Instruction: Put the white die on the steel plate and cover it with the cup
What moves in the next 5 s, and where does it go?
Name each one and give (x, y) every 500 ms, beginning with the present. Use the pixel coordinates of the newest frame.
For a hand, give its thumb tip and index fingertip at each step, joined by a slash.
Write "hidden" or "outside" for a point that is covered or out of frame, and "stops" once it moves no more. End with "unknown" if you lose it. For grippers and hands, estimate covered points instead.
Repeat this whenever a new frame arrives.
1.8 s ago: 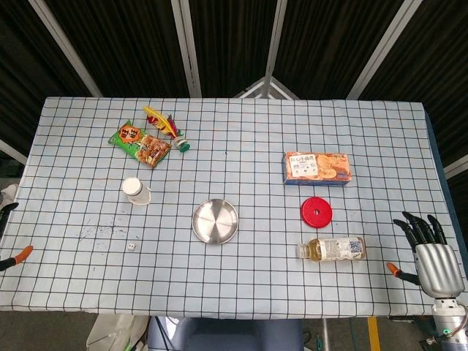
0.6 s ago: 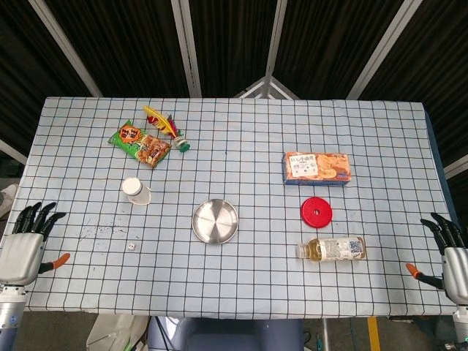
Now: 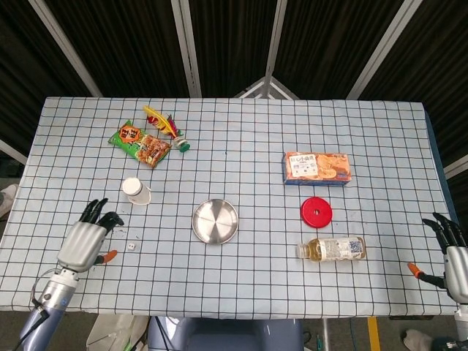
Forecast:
left robot hand: (116, 252)/(122, 224) (137, 252)/(145, 228) (135, 255)/(145, 230) (126, 256)/(135, 234) (126, 256)/(134, 238) (127, 255)/(134, 239) (129, 252)/(135, 239) (130, 250)/(135, 239) (131, 251)/(136, 240) (130, 251)/(136, 242) (130, 251)/(134, 244)

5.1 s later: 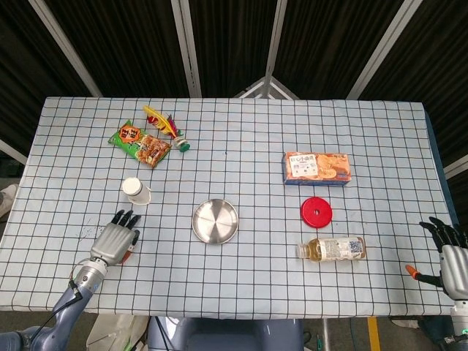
small white die: (131, 248) (139, 242) (160, 234) (200, 227) hidden hidden hidden hidden (214, 220) stops
left robot hand: (129, 252)/(133, 244) (137, 245)/(141, 238) (159, 238)/(163, 230) (199, 231)/(204, 223) (216, 224)/(221, 217) (213, 224)/(217, 216) (210, 225)/(220, 212) (204, 225)/(227, 190) (167, 212)/(185, 168) (128, 205)/(138, 159) (135, 202)/(143, 157)

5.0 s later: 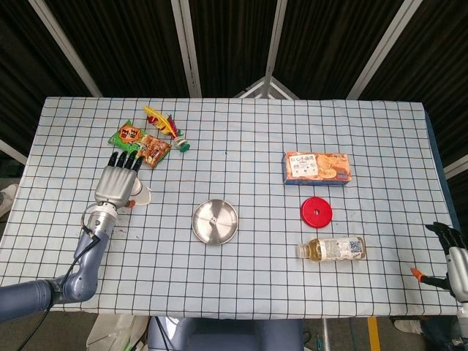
white paper cup: (137, 192) (137, 192) (137, 192) (138, 190) (139, 190) (139, 191) (140, 190) (143, 188) (170, 183) (200, 202) (211, 217)
left robot hand: (135, 202)/(143, 157) (129, 200)/(135, 159) (129, 195)/(137, 166) (131, 193)/(137, 170) (132, 194)/(139, 172) (131, 196)/(138, 174) (131, 195)/(138, 174) (134, 192)/(140, 172) (159, 189)/(167, 166) (189, 207)/(200, 183) (203, 219)/(216, 196)

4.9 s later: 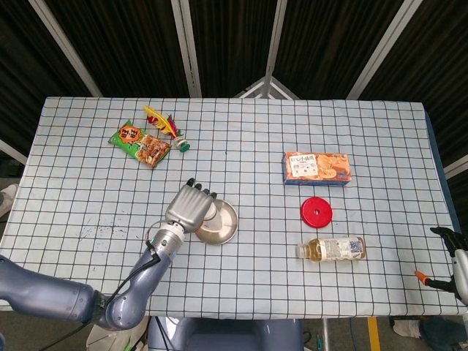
white paper cup: (211, 217) (212, 217) (214, 217) (213, 217) (213, 214) (222, 218) (219, 221) (213, 218) (218, 215) (222, 220) (211, 218)
left robot hand: (203, 219)/(215, 196) (205, 219)/(220, 196) (209, 221)/(225, 198) (209, 222)/(226, 200) (210, 222)/(227, 200) (219, 226)/(236, 204) (217, 232)/(232, 213) (208, 225)/(222, 205) (213, 221)/(229, 201) (221, 228)/(236, 209) (210, 226)/(221, 205)

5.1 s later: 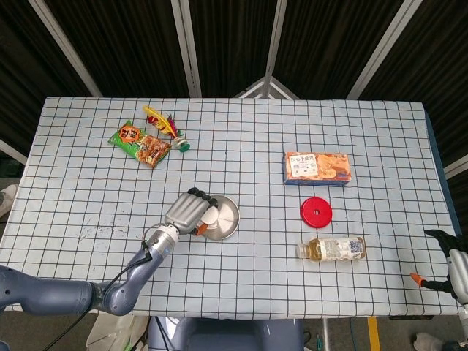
white paper cup: (208, 217) (217, 217) (218, 219) (214, 216) (217, 213) (219, 219) (214, 222) (218, 222) (192, 201) (153, 186) (141, 191)
left robot hand: (207, 225)/(216, 204) (216, 224)/(226, 205) (217, 226)/(226, 207) (213, 223)/(222, 204) (217, 221)/(226, 201) (219, 226)/(229, 207) (214, 230)/(223, 211) (217, 229)/(227, 211) (191, 209)/(199, 190) (153, 193)/(157, 174) (139, 200)/(143, 176)
right robot hand: (411, 274)/(424, 231) (409, 274)/(422, 232) (409, 275)/(422, 232) (409, 275)/(421, 233) (408, 276)/(419, 234) (407, 276)/(419, 234) (405, 276)/(417, 234) (406, 276)/(417, 235) (406, 277)/(418, 235) (406, 277)/(417, 235) (404, 277)/(414, 236)

